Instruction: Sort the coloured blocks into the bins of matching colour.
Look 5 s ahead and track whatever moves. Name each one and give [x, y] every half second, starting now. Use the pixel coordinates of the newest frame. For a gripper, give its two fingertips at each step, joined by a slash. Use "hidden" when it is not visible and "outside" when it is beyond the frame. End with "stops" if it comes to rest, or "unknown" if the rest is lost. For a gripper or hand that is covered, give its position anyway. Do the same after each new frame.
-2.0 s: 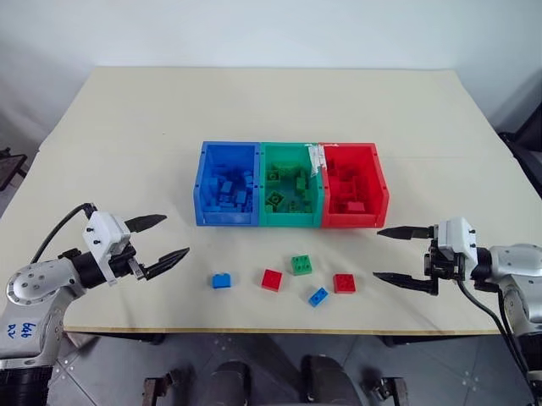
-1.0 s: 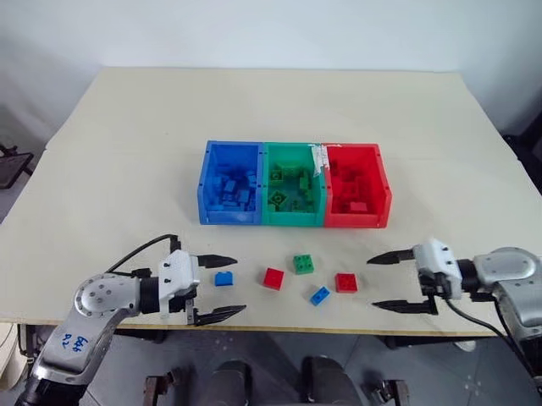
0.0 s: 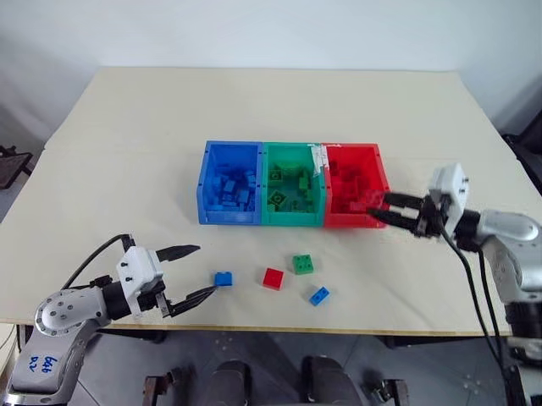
red square block: [374, 200] [368, 191] [359, 191] [362, 192] [365, 193] [362, 192] hidden hidden [359, 191] [355, 190] [365, 193]
narrow blue block: [319, 296] [324, 299] [318, 296] [319, 296] [321, 298] [311, 292] [236, 185] [214, 171] [213, 183] [209, 183] [218, 181]
left gripper: [201, 247]/[218, 287] [198, 239]/[218, 276] [231, 241]/[243, 282] [204, 264]/[217, 306] [207, 271]/[220, 315] [196, 261]/[216, 299] [163, 260]/[193, 290] [175, 249]/[203, 280] [203, 235]/[225, 269] [213, 233]/[226, 272] [191, 246]/[207, 285]
right gripper: [381, 196]/[367, 211] [384, 169]/[359, 200] [432, 249]/[424, 288] [346, 266]/[357, 310] [322, 286]/[332, 312] [311, 285]/[313, 298] [242, 181]/[236, 193] [273, 180]/[266, 204] [357, 216]/[349, 256] [351, 232]/[350, 271] [296, 247]/[296, 278]

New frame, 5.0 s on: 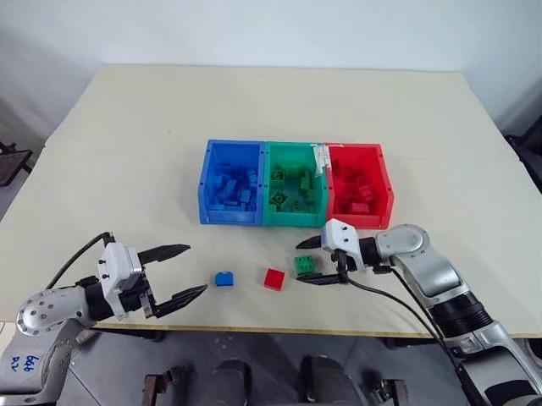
green square block: [304, 265] [295, 190] [288, 185] [285, 189] [286, 190] [292, 190] stops
red square block: [274, 279] [269, 280] [271, 281] [271, 279] [273, 278] [276, 278] [321, 204] [358, 152] [354, 176] [351, 200] [352, 200]
left gripper: [191, 246]/[207, 285] [188, 245]/[207, 282] [175, 246]/[197, 280] [158, 244]/[178, 276] [257, 242]/[258, 288] [279, 260]/[276, 295] [319, 191]/[327, 218] [341, 146]/[355, 167] [276, 176]/[291, 205] [212, 206]/[228, 244] [193, 246]/[203, 287]
right gripper: [296, 247]/[296, 278] [295, 177]/[285, 199] [317, 175]/[309, 208] [380, 228]/[375, 269] [379, 249]/[375, 291] [380, 260]/[373, 303] [410, 239]/[387, 271] [427, 224]/[394, 250] [394, 226]/[372, 258] [362, 227]/[350, 267] [345, 241]/[341, 283]

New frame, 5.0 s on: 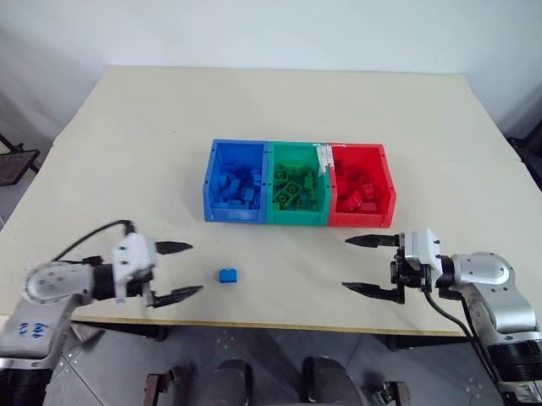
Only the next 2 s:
small blue block: [228, 276] [228, 276] [229, 258] [228, 176] [230, 183]
left gripper: [193, 246]/[203, 287] [235, 263]/[240, 295] [232, 251]/[235, 265] [223, 163]/[240, 181] [223, 162]/[246, 189]
right gripper: [345, 241]/[341, 283] [344, 244]/[341, 287] [357, 239]/[350, 280] [373, 199]/[347, 231] [372, 196]/[343, 228]

